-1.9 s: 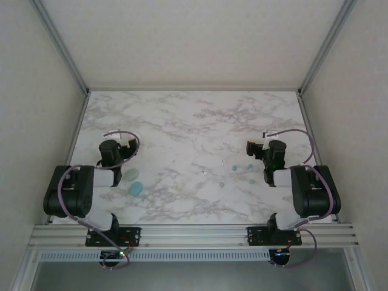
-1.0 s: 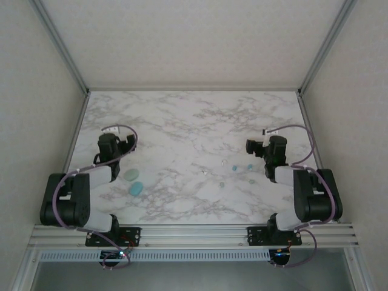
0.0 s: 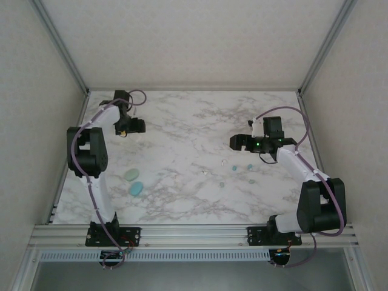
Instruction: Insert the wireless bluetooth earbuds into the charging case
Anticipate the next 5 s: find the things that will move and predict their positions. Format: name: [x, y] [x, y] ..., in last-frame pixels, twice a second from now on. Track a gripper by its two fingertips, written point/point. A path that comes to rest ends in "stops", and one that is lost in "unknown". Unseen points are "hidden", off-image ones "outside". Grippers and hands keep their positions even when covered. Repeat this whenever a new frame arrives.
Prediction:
white charging case: [138, 138] [138, 138] [140, 141] [159, 149] [184, 158] stops
robot's left gripper: [127, 133]/[142, 132] [129, 136]/[142, 141] [132, 138]/[143, 142] [155, 147]/[166, 150] [178, 156]/[190, 158] [180, 157]/[193, 158] [179, 158]/[195, 158] [132, 143]/[151, 135] [114, 150]/[134, 141] [115, 151]/[135, 142] [122, 148]/[142, 139]
robot's right gripper: [231, 143]/[247, 145] [232, 146]/[249, 148] [233, 147]/[250, 149] [234, 150]/[251, 153] [235, 150]/[253, 153] [234, 152]/[252, 156] [228, 151]/[245, 154] [195, 156]/[207, 149] [182, 164]/[192, 154] [184, 163]/[191, 156] [185, 166]/[190, 159]

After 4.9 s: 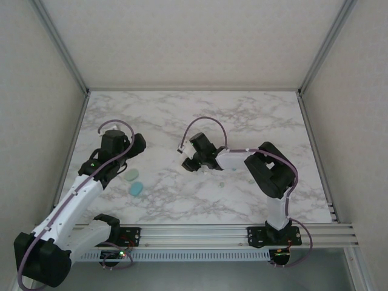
white charging case: [186, 158] [188, 152] [190, 147] [190, 145] [190, 145] [188, 141] [185, 138] [187, 135] [188, 133] [186, 132] [179, 133]
robot's left gripper: [118, 149]/[138, 139] [154, 147]/[167, 143] [179, 140]/[187, 140] [184, 146]/[189, 146] [185, 147]/[189, 148] [186, 148]/[189, 149] [180, 138]/[182, 141] [185, 134]/[187, 138] [186, 135]/[188, 138] [186, 137]/[187, 140] [176, 137]/[179, 140]
robot's right gripper: [185, 164]/[190, 157] [186, 156]/[190, 147] [188, 150]/[191, 139] [188, 149]/[191, 139] [188, 152]/[191, 142] [188, 154]/[192, 141] [205, 127]/[214, 118] [192, 141]/[198, 133] [192, 137]/[199, 131] [192, 127]/[201, 121] [228, 123]/[239, 125]

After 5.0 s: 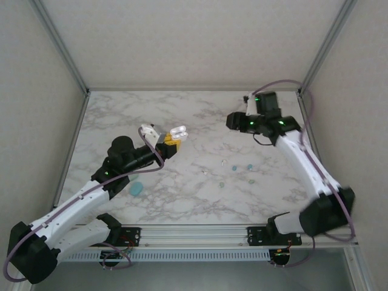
white charging case: [179, 133] [172, 130] [170, 131] [169, 132] [169, 133] [169, 133] [169, 133] [169, 133] [167, 132] [160, 131] [159, 131]
white earbud: [224, 162] [224, 162] [224, 162] [224, 162] [224, 163] [223, 164] [209, 167] [206, 167] stops
robot's left gripper: [177, 137]/[179, 140] [169, 133]/[172, 136] [167, 134]/[170, 137] [167, 136]/[170, 138] [167, 136]/[170, 139] [167, 137]/[170, 139] [167, 136]/[170, 139] [166, 136]/[169, 139] [166, 136]/[169, 139] [156, 135]/[159, 137] [157, 136]/[160, 138]
robot's right gripper: [229, 122]/[239, 124] [211, 161]/[220, 162] [221, 161]/[230, 161] [224, 159]/[230, 160] [223, 162]/[230, 162] [223, 162]/[228, 162] [205, 164]/[209, 165] [208, 165]/[213, 166] [204, 159]/[212, 159] [197, 162]/[204, 161] [201, 167]/[208, 165]

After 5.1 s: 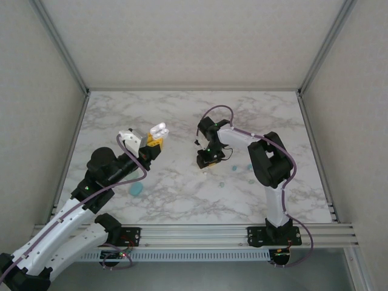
white charging case: [159, 132] [159, 132] [159, 132] [160, 132] [160, 132] [161, 132] [161, 132] [163, 131] [168, 131] [173, 130] [181, 130]
white earbud: [206, 167] hidden hidden [221, 161] hidden hidden hidden hidden hidden hidden hidden
robot's left gripper: [157, 136]/[160, 138] [157, 135]/[160, 138] [156, 135]/[160, 138] [157, 135]/[161, 138] [158, 135]/[161, 138] [158, 135]/[162, 138] [159, 136]/[162, 138] [159, 136]/[162, 138] [159, 135]/[162, 138] [171, 134]/[174, 137] [192, 133]/[194, 135]
robot's right gripper: [202, 168]/[209, 166] [203, 168]/[209, 166] [210, 163]/[215, 162] [215, 159]/[223, 158] [214, 163]/[221, 159] [215, 165]/[221, 160] [216, 164]/[221, 160] [216, 164]/[221, 160] [216, 162]/[219, 159] [214, 131]/[219, 130] [205, 123]/[210, 121]

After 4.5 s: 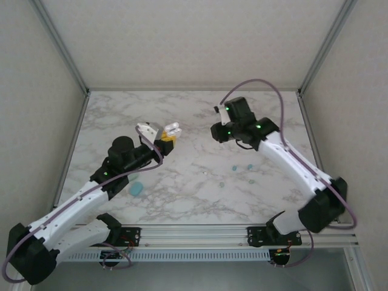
white charging case: [173, 130] [181, 130] [190, 129] [194, 128] [194, 128] [192, 128] [187, 127] [177, 124] [172, 124] stops
white earbud: hidden hidden [196, 126] [196, 126] [196, 127] [195, 128] [191, 128] [182, 125] [178, 125] stops
robot's left gripper: [171, 134]/[174, 137] [191, 133]/[194, 135] [194, 132]/[197, 134] [194, 132]/[196, 135] [193, 132]/[196, 135] [193, 132]/[195, 135] [187, 128]/[190, 131] [171, 126]/[175, 129] stops
robot's right gripper: [214, 132]/[219, 130] [206, 123]/[210, 121] [199, 124]/[203, 123] [199, 126]/[203, 124] [195, 130]/[202, 126] [193, 129]/[205, 124] [222, 116]/[236, 118] [208, 164]/[219, 167] [206, 171]/[216, 172] [205, 172]/[215, 172] [206, 179]/[215, 178]

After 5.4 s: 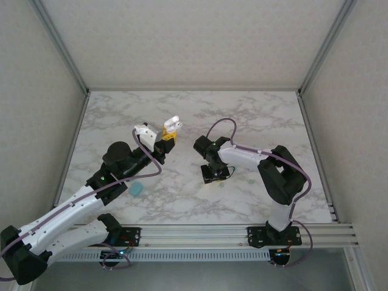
robot's right gripper: [210, 182]/[217, 181] [204, 177]/[213, 176] [204, 178]/[209, 178] [199, 179]/[202, 178] [192, 179]/[196, 178] [198, 176]/[203, 175] [198, 171]/[207, 169] [198, 177]/[207, 175] [198, 178]/[206, 176] [199, 178]/[205, 176] [201, 173]/[206, 172]

